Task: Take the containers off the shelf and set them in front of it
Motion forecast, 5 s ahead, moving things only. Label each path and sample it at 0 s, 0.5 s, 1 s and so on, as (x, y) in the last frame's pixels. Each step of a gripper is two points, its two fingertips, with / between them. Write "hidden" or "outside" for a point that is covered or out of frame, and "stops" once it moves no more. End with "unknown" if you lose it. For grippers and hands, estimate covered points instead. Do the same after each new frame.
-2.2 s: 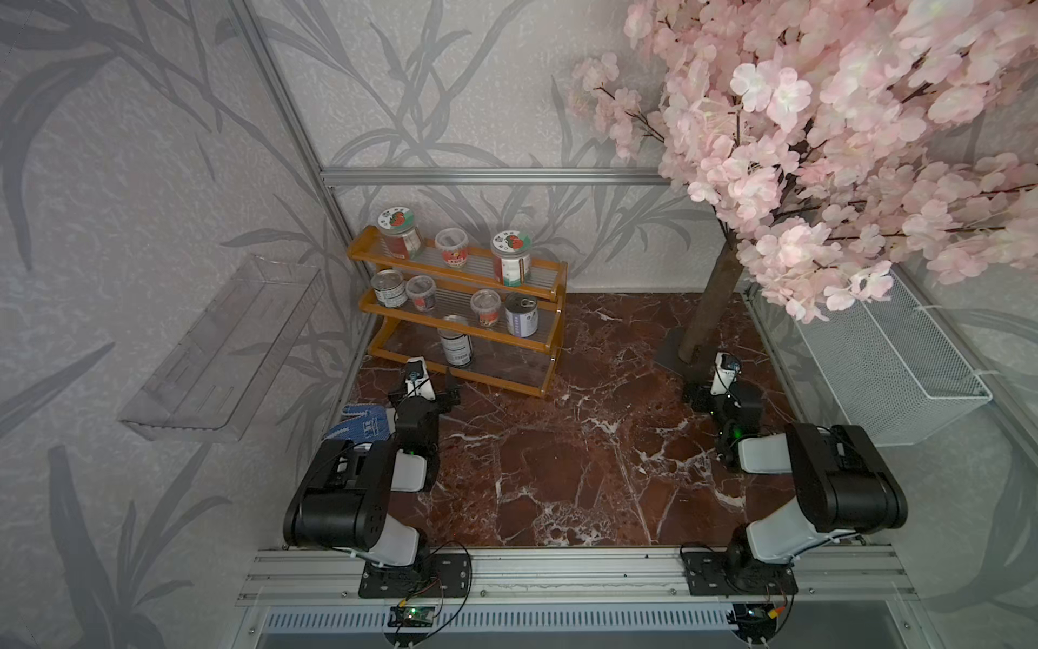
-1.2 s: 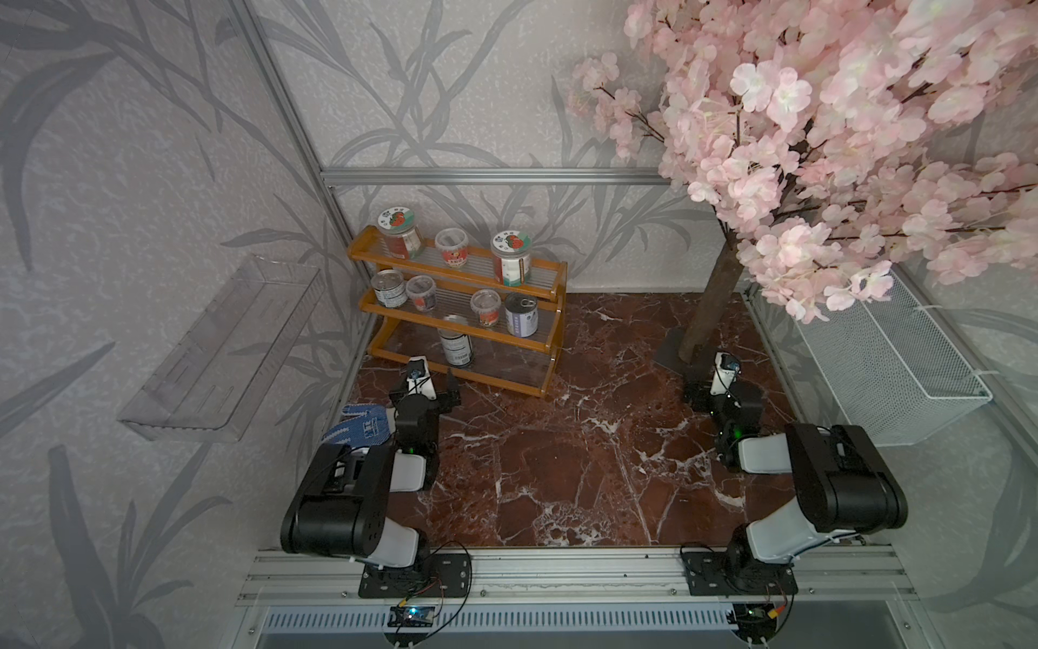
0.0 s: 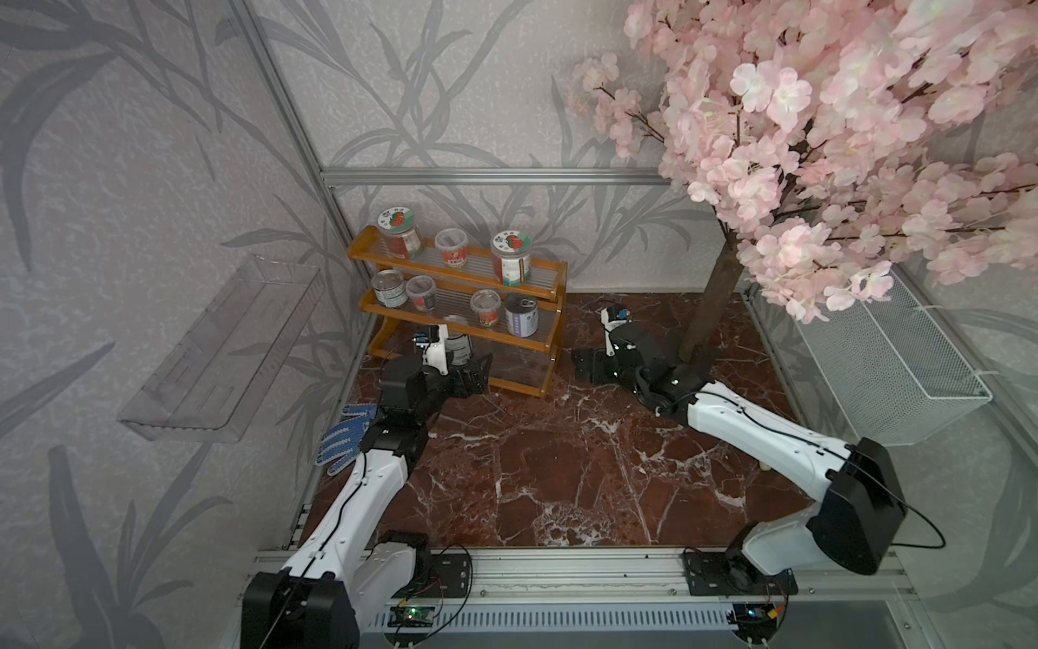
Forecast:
robot's left gripper: (454, 354)/(491, 355) (445, 360)/(481, 360) (443, 365)/(479, 364) (443, 366)/(479, 365) stops
robot's right gripper: (573, 353)/(612, 350) (534, 339)/(572, 336) (534, 325)/(565, 323) (539, 345)/(566, 344) (542, 348)/(562, 348) (553, 348)/(557, 347) (577, 345)/(578, 345) (559, 327)/(574, 327) (548, 333)/(568, 333) (553, 326)/(566, 327) (565, 328)/(571, 328)

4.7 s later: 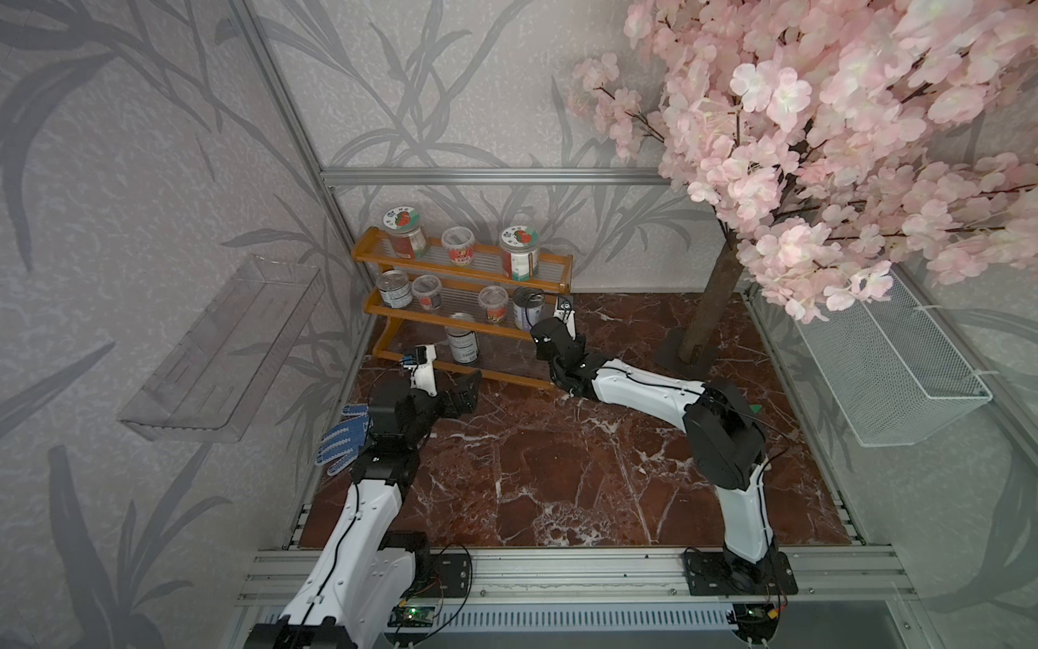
wooden three-tier shelf: (469, 305) (477, 313) (490, 321) (516, 331) (529, 332) (538, 330) stops
large jar with printed lid: (405, 230) (412, 244) (423, 256) (451, 268) (464, 269) (476, 265) (484, 263) stops
small clear tub with red label: (459, 245) (468, 255) (484, 263) (514, 273) (528, 274) (538, 272) (545, 270) stops
large jar with printed lid: (519, 251) (532, 258) (549, 262) (581, 269) (594, 269) (605, 268) (612, 268) stops
dark jar with purple label: (527, 310) (541, 315) (558, 319) (589, 326) (601, 327) (610, 326) stops
clear jar with white label: (396, 289) (401, 303) (412, 316) (438, 329) (450, 331) (460, 327) stops
small clear tub with red label: (428, 292) (436, 304) (449, 314) (475, 326) (489, 327) (498, 325) (505, 323) stops
small clear tub with orange label: (495, 302) (506, 310) (522, 317) (551, 326) (564, 327) (572, 325) stops
tall jar with white label: (462, 337) (474, 347) (489, 357) (517, 367) (528, 368) (537, 366) stops
robot's left gripper: (442, 372)/(479, 373) (442, 372)/(479, 373) (449, 370)/(484, 371) (463, 369)/(497, 372) (479, 372)/(511, 378) (486, 368)/(517, 374) (480, 355)/(514, 363) (462, 324)/(503, 335) (450, 275)/(495, 290) (458, 250)/(500, 268) (467, 250)/(507, 268)
robot's right gripper: (554, 327)/(563, 328) (570, 329)/(576, 330) (590, 332)/(595, 332) (620, 337)/(626, 337) (634, 338)/(640, 338) (643, 338)/(649, 338) (647, 338)/(655, 338) (648, 332)/(675, 331) (634, 361)/(671, 346) (631, 349)/(662, 323) (632, 351)/(663, 325)

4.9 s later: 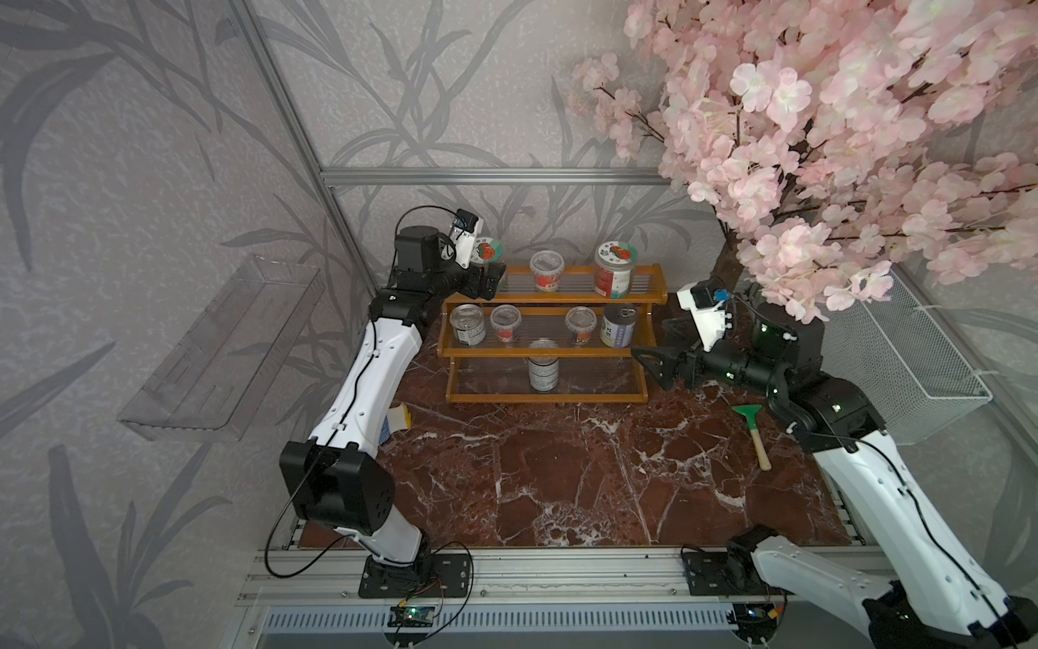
large jar with printed lid: (485, 263) (488, 263) (488, 263) (486, 293) (500, 395) (503, 437) (501, 445) stops
robot's left gripper: (466, 249)/(505, 267) (474, 247)/(511, 264) (477, 247)/(510, 262) (466, 261)/(504, 278) (488, 389)/(522, 401) (488, 432)/(523, 443) (485, 431)/(523, 442) (483, 423)/(524, 433) (490, 335)/(534, 351) (520, 268)/(561, 289) (531, 255)/(570, 275)
robot's right gripper: (632, 350)/(662, 324) (632, 352)/(663, 326) (630, 350)/(660, 324) (622, 352)/(650, 326) (617, 364)/(642, 338) (616, 370)/(642, 342) (617, 375)/(643, 347) (618, 376)/(645, 348) (616, 377)/(641, 351) (621, 373)/(648, 348) (628, 372)/(656, 348)

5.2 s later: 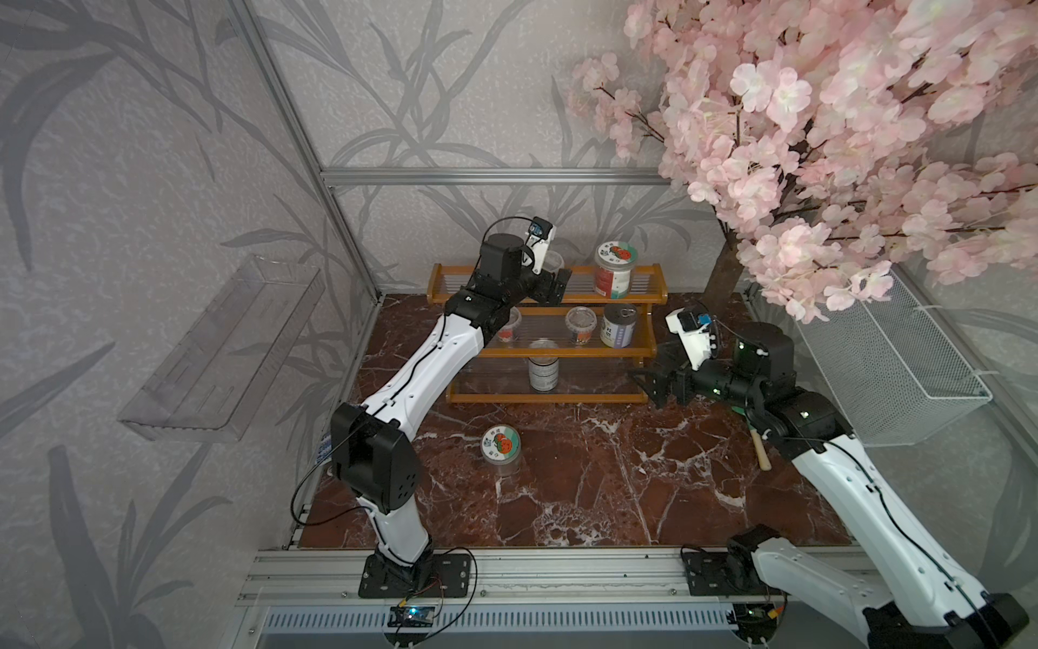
small clear tub with red label: (547, 269) (547, 269) (547, 263) (561, 332) hidden hidden hidden hidden hidden hidden hidden
robot's left gripper: (531, 253)/(569, 271) (535, 255)/(563, 267) (535, 247)/(563, 260) (554, 306)/(582, 326) (566, 414)/(590, 436) (559, 421)/(583, 440) (552, 429)/(577, 445) (547, 429)/(576, 445) (542, 425)/(577, 444) (541, 402)/(580, 424) (511, 351)/(553, 371)
robot's right gripper: (628, 372)/(657, 348) (629, 371)/(658, 347) (629, 370)/(658, 347) (635, 362)/(665, 339) (644, 362)/(675, 339) (644, 363)/(675, 341) (643, 363)/(675, 341) (641, 365)/(671, 343) (639, 365)/(669, 343) (638, 365)/(667, 344) (627, 331)/(659, 312)

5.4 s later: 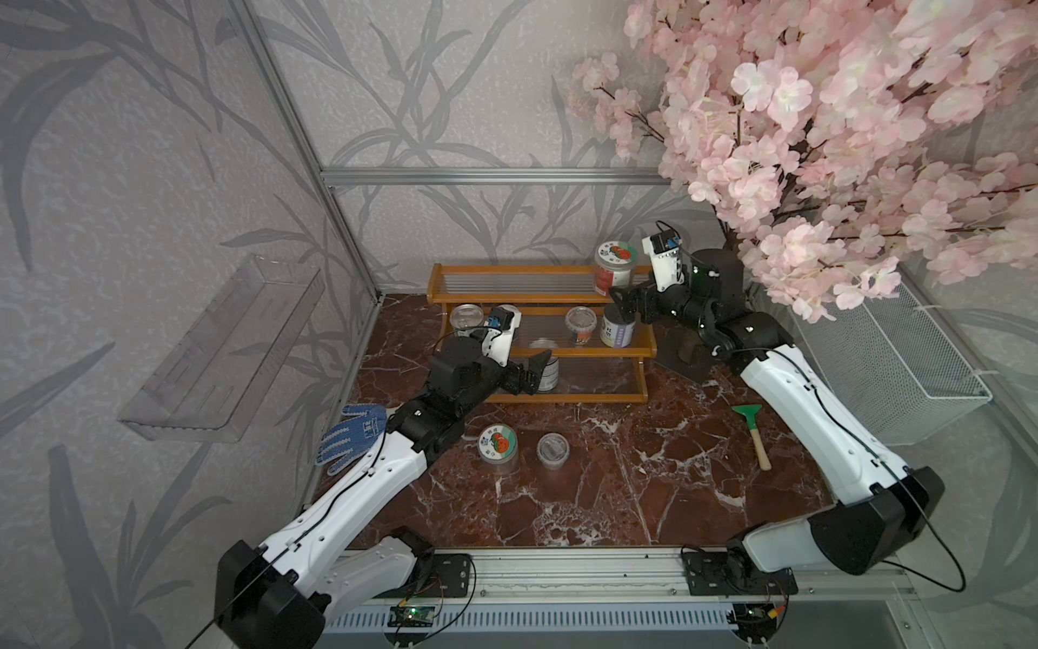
large jar with printed lid: (613, 268) (613, 268) (613, 268) (612, 268) (618, 305) (622, 390) (605, 425) (602, 439) stops
robot's left gripper: (510, 333)/(551, 353) (510, 331)/(550, 352) (512, 334)/(551, 352) (512, 333)/(551, 351) (509, 332)/(549, 350) (503, 343)/(542, 360) (504, 345)/(543, 362) (504, 349)/(542, 365) stops
robot's right gripper: (610, 290)/(648, 274) (596, 266)/(635, 254) (591, 270)/(629, 259) (592, 270)/(625, 261) (586, 297)/(617, 276) (604, 407)/(630, 383) (588, 454)/(612, 429) (584, 451)/(608, 427) (587, 454)/(613, 428) (590, 450)/(618, 423) (612, 381)/(651, 362)

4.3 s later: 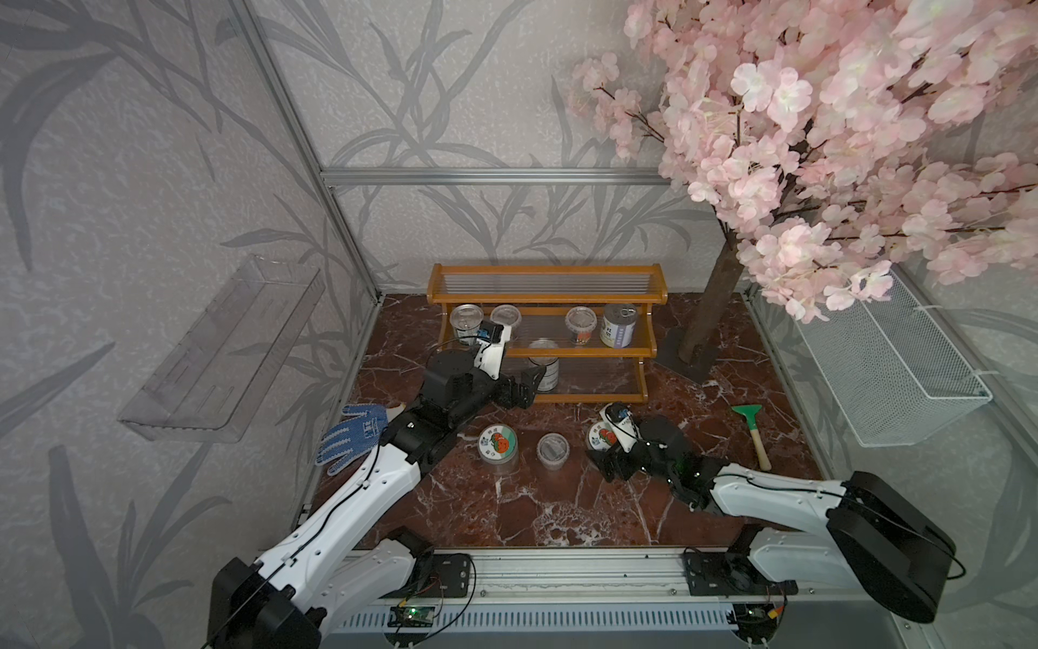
dark jar with purple label: (618, 326) (618, 326) (618, 326) (618, 326) (618, 326) (618, 326) (621, 329) (628, 337) (655, 389) (656, 407) (656, 424)
robot's right gripper: (586, 453)/(614, 426) (598, 422)/(631, 395) (611, 350)/(652, 337) (604, 329)/(643, 318) (599, 324)/(636, 314) (603, 320)/(632, 313) (604, 315)/(634, 306) (613, 336)/(643, 322) (640, 391)/(669, 373) (646, 437)/(676, 425) (647, 441)/(678, 435)

